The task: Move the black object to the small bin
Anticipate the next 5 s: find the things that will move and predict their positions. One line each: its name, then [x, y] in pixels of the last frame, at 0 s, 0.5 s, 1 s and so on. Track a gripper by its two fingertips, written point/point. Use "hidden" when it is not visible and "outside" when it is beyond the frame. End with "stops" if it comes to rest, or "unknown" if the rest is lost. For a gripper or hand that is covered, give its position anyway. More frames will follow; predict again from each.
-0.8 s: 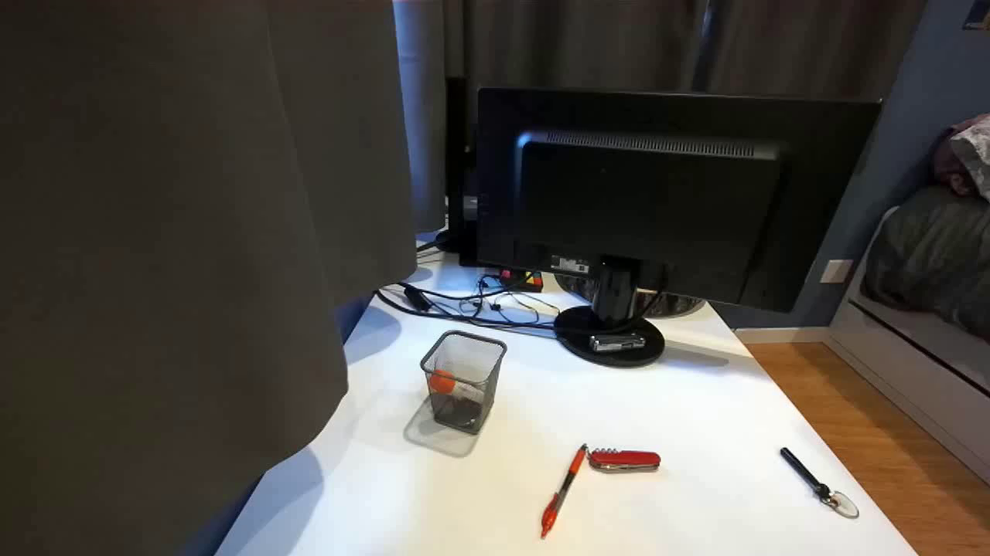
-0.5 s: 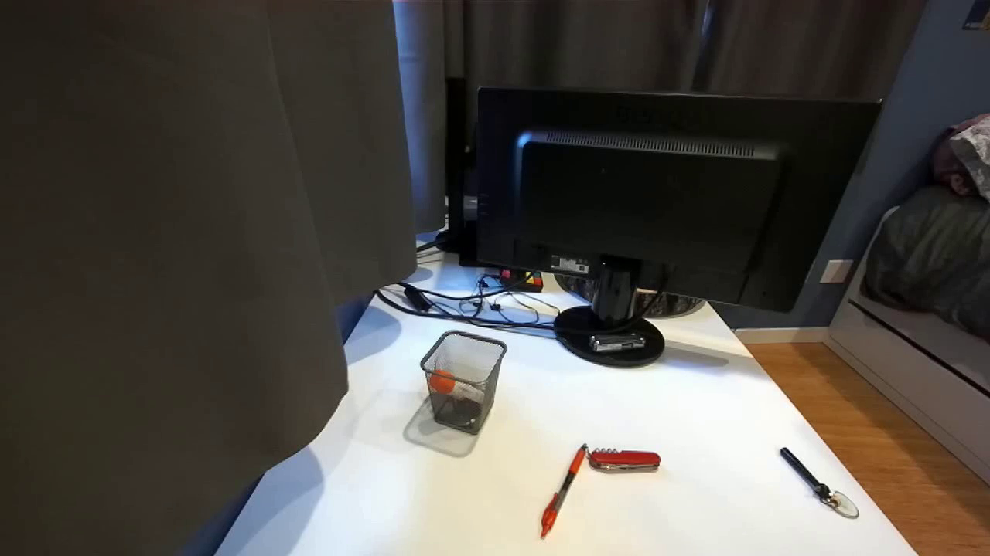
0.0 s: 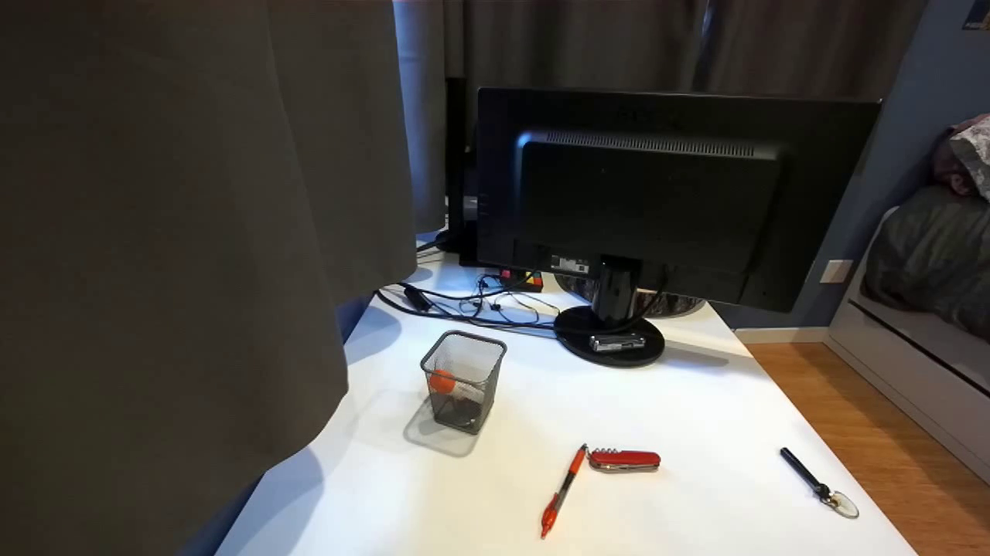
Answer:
gripper: outside outside outside outside outside outside [970, 413]/[912, 416] [931, 416]/[872, 418] [871, 429]/[815, 431] [841, 433]/[799, 434] [831, 425]/[783, 429]

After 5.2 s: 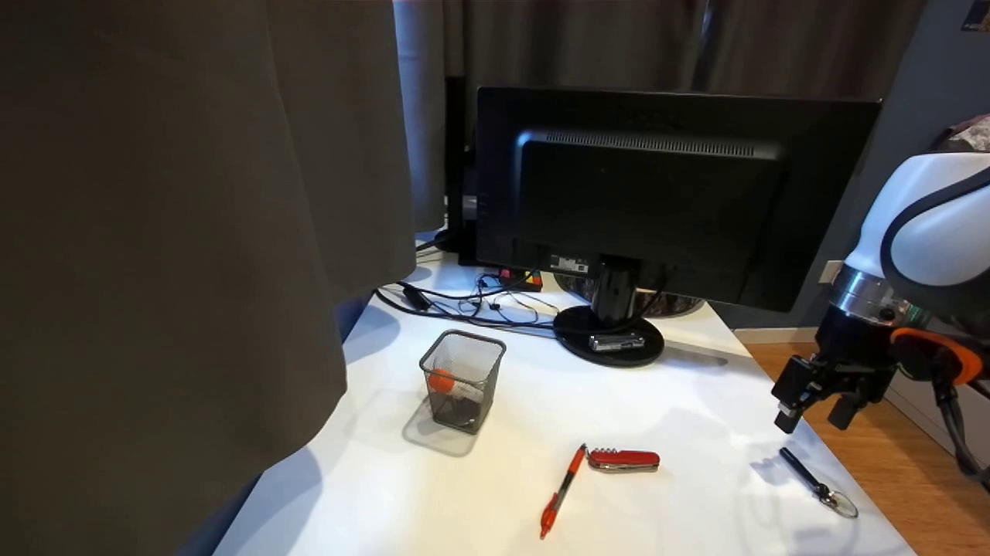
black strap keychain: [818, 485] [818, 485] [818, 485] [818, 485] [818, 485] [818, 485] [804, 471] [741, 384] [676, 392] [565, 274] [548, 287]
gripper: [834, 425]/[784, 429] [812, 453]/[763, 458] [821, 461]/[763, 462] [828, 455]/[766, 455] [829, 455]/[770, 453] [797, 460]/[767, 458] [779, 447]/[771, 446] [731, 361]/[725, 359] [669, 360]/[662, 357] [570, 241]/[563, 236] [550, 252]/[543, 247]

